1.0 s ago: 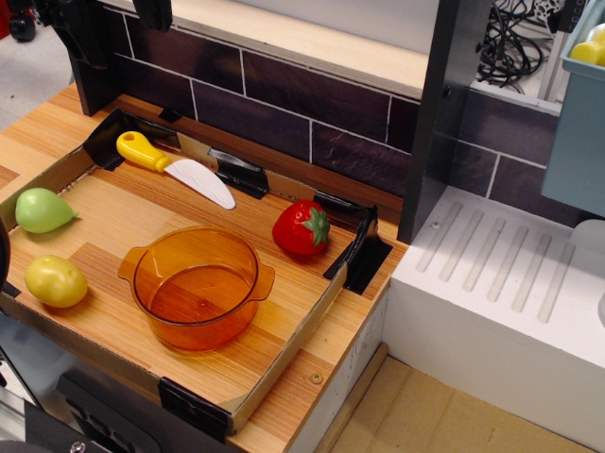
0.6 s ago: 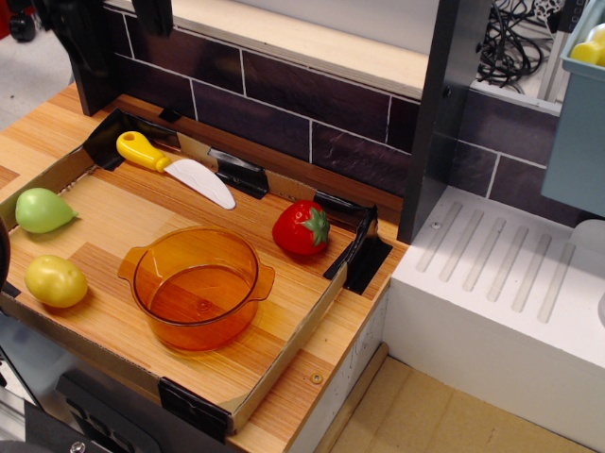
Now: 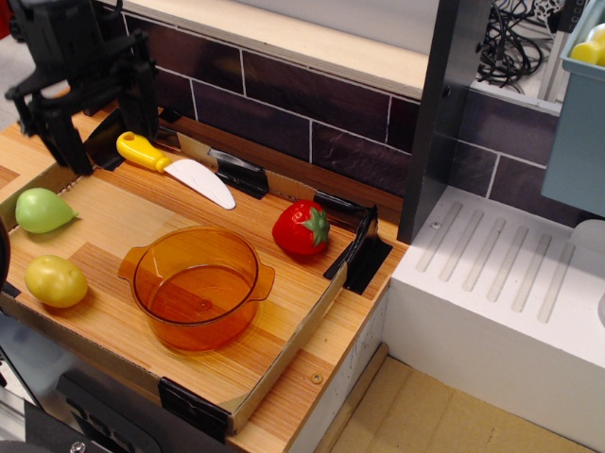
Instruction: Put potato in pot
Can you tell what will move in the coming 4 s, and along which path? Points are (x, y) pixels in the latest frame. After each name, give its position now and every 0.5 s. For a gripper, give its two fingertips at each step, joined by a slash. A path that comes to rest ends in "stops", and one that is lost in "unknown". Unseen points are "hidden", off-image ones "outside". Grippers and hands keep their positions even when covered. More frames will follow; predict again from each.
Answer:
yellow potato: (56, 281) (56, 281) (56, 281) (62, 275) (79, 260) (91, 206) (164, 195) (201, 278) (181, 278)
black gripper: (82, 172)/(147, 134) (52, 243)/(118, 202) (25, 287)/(94, 244) (36, 294)/(100, 252) (62, 290)/(110, 259) (74, 239)/(120, 204) (146, 230)/(189, 192) (166, 266)/(221, 224) (141, 225)/(203, 179)

